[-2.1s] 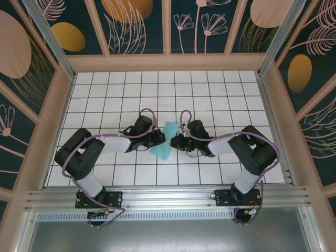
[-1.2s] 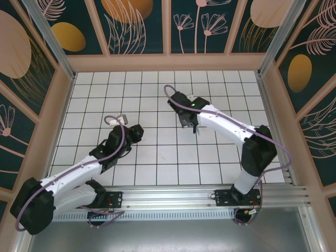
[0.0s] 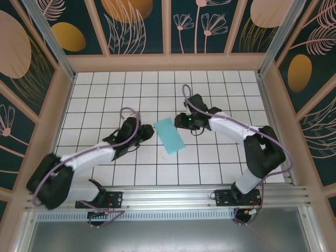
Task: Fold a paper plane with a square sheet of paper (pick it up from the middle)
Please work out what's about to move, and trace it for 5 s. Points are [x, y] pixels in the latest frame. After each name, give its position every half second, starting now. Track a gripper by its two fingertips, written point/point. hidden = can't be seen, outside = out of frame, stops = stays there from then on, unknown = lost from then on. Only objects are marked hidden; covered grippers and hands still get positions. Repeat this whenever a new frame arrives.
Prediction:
robot's left gripper: [148, 130]/[151, 129] [162, 131]/[164, 131] [162, 135]/[163, 135] [163, 135]/[164, 134] [163, 135]/[165, 135] [160, 128]/[164, 127] [168, 142]/[176, 146] [175, 144]/[185, 151] [177, 145]/[178, 146] [175, 145]/[175, 145] [173, 146]/[174, 146]
robot's right gripper: [176, 124]/[183, 125] [176, 131]/[182, 133] [176, 137]/[182, 138] [176, 138]/[181, 140] [177, 135]/[179, 135] [177, 135]/[178, 135] [179, 135]/[179, 135] [178, 135]/[178, 135] [178, 135]/[178, 135] [178, 133]/[181, 134] [176, 122]/[178, 122]

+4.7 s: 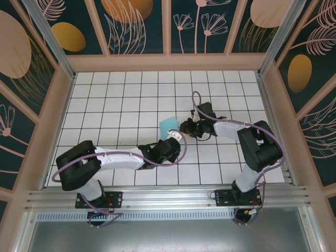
robot's left gripper: [174, 146]/[175, 146] [174, 146]/[174, 147] [173, 145]/[173, 145] [169, 144]/[169, 144] [166, 144]/[166, 145] stops
robot's right gripper: [180, 130]/[183, 132] [172, 125]/[174, 125] [171, 129]/[172, 130] [171, 129]/[172, 130] [170, 130]/[171, 130] [170, 130]/[171, 130] [170, 130]/[171, 130] [170, 130]/[171, 130] [170, 130]/[171, 130] [170, 130]/[171, 130] [177, 133]/[178, 134]

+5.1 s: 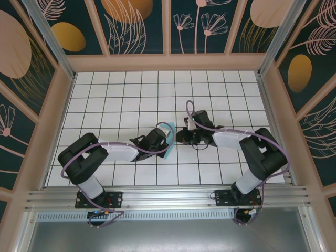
robot's right gripper: [175, 139]/[176, 139] [168, 139]/[169, 139] [170, 141]/[172, 141] [173, 137]/[174, 138] [174, 139]/[175, 139] [172, 145]/[172, 145] [171, 148]/[171, 148] [170, 151]/[170, 152] [168, 154]/[168, 154] stops

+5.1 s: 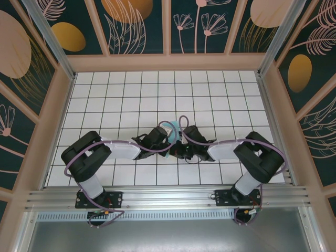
robot's left gripper: [167, 145]/[167, 145] [166, 144]/[166, 145] [165, 131]/[168, 132] [171, 139]/[171, 139] [172, 142]/[173, 142] [171, 141]/[171, 141] [167, 144]/[167, 144] [164, 142]/[164, 142] stops
robot's right gripper: [169, 153]/[170, 153] [170, 149]/[171, 149] [169, 146]/[170, 146] [170, 136]/[171, 136] [171, 140]/[171, 140] [172, 138]/[173, 139] [171, 139]/[172, 139] [171, 139]/[172, 139] [171, 134]/[172, 135] [174, 138]/[175, 138] [175, 136]/[176, 136]

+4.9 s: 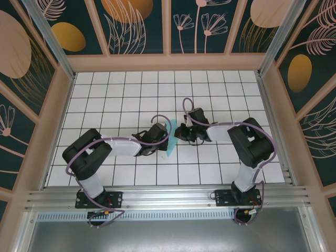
robot's left gripper: [164, 142]/[164, 142] [164, 142]/[164, 142] [164, 141]/[164, 141] [164, 142]/[164, 142] [164, 141]/[164, 141] [164, 136]/[166, 136] [171, 134]/[171, 134] [168, 139]/[168, 139] [165, 143]/[165, 143] [164, 142]/[164, 142] [162, 145]/[168, 146]
robot's right gripper: [175, 135]/[175, 135] [176, 134]/[176, 134] [169, 148]/[169, 148] [169, 151]/[170, 152] [168, 154]/[169, 155] [178, 140]/[180, 141] [176, 138]/[179, 139] [175, 136]/[178, 137] [172, 135]/[175, 137] [174, 137]/[174, 137] [169, 137]/[170, 138]

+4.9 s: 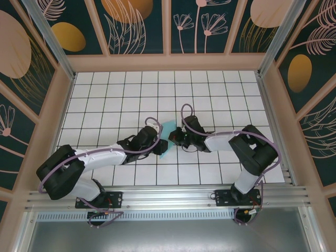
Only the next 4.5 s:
turquoise sheet of paper: [167, 136] [169, 135] [169, 134] [169, 134] [166, 134] [163, 134] [160, 135] [162, 135] [170, 139] [171, 139]
robot's left gripper: [161, 143]/[166, 144] [160, 148]/[166, 150] [160, 146]/[164, 147] [162, 147]/[162, 147] [159, 148]/[159, 148] [158, 150]/[158, 150] [155, 152]/[155, 152] [156, 151]/[156, 151] [160, 151]/[160, 151] [162, 153]/[162, 153]
robot's right gripper: [169, 137]/[170, 138] [170, 135]/[170, 135] [170, 135]/[170, 135] [169, 134]/[170, 135] [171, 124]/[176, 128] [170, 133]/[171, 134] [165, 134]/[165, 134] [167, 137]/[167, 137] [177, 141]/[177, 142] [176, 137]/[177, 137]

